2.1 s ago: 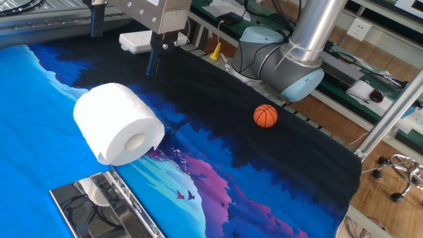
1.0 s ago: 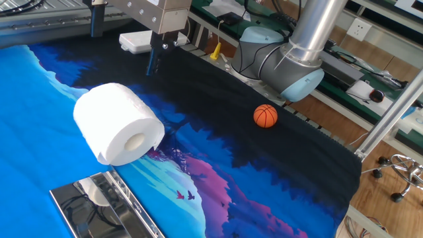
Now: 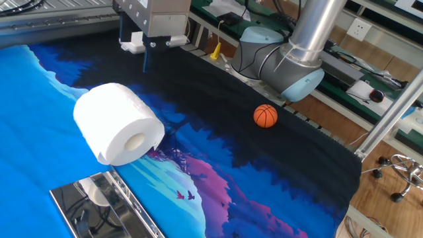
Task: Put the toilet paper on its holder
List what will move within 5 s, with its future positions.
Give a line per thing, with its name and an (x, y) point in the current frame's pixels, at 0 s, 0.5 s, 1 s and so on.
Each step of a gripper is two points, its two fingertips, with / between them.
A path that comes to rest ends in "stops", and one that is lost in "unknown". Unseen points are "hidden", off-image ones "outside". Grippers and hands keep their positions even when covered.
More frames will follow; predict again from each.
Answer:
robot gripper: (125, 42)/(148, 72) (128, 46)/(144, 67) (132, 52)/(140, 60) (134, 55)/(137, 57) (133, 56)/(136, 59) (136, 59)/(140, 61) (141, 61)/(145, 64) (140, 61)/(144, 64) (138, 61)/(142, 64) (130, 64)/(133, 67) (128, 65)/(132, 68)

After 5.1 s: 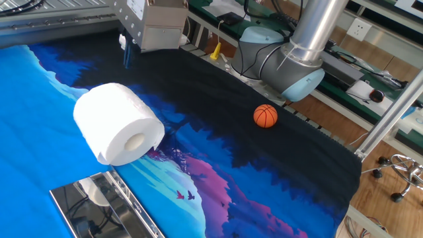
robot gripper: (128, 65)/(132, 68) (126, 64)/(129, 68) (126, 64)/(129, 67) (129, 59)/(133, 62) (125, 57)/(129, 60) (124, 59)/(127, 62) (125, 63)/(128, 66) (93, 89)/(109, 108) (66, 94)/(97, 139) (72, 97)/(99, 141) (77, 100)/(103, 144)

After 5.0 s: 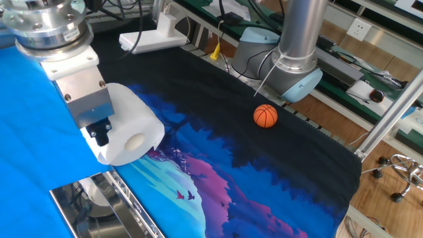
robot gripper: (77, 100)/(103, 144) (78, 93)/(103, 136) (87, 91)/(111, 133) (92, 90)/(118, 131) (90, 87)/(118, 127) (91, 89)/(118, 129) (93, 91)/(121, 132) (96, 93)/(124, 134) (96, 94)/(125, 135) stops

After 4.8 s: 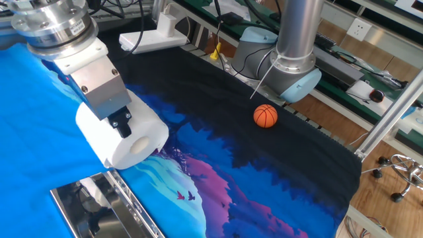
robot gripper: (96, 95)/(126, 136) (94, 99)/(124, 139) (96, 100)/(127, 139) (97, 102)/(130, 142) (98, 104)/(132, 142) (100, 105)/(135, 142) (99, 110)/(135, 146) (101, 113)/(135, 150) (101, 113)/(133, 151) (101, 109)/(133, 147) (105, 97)/(140, 134)

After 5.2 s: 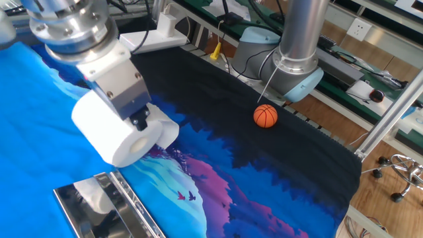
white toilet paper roll: (118, 126) (110, 128) (106, 132) (103, 133) (101, 132) (98, 129) (95, 120) (95, 116) (93, 125) stops
robot gripper: (107, 93)/(142, 128) (94, 96)/(131, 132) (85, 106)/(125, 141) (80, 111)/(121, 146) (80, 108)/(119, 143) (80, 102)/(121, 137) (80, 88)/(123, 122) (80, 81)/(123, 114) (75, 79)/(118, 113) (65, 79)/(111, 111) (56, 86)/(103, 119)

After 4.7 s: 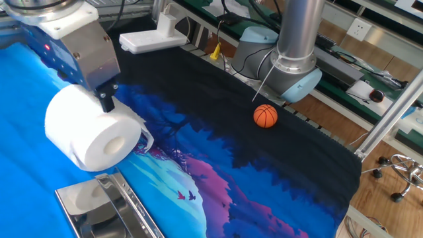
robot gripper: (61, 79)/(108, 110) (55, 88)/(101, 123) (56, 88)/(99, 124) (57, 91)/(99, 126) (56, 93)/(97, 127) (52, 94)/(90, 126) (52, 97)/(86, 128) (56, 103)/(86, 133) (58, 105)/(87, 136) (59, 108)/(87, 140) (60, 110)/(89, 141)

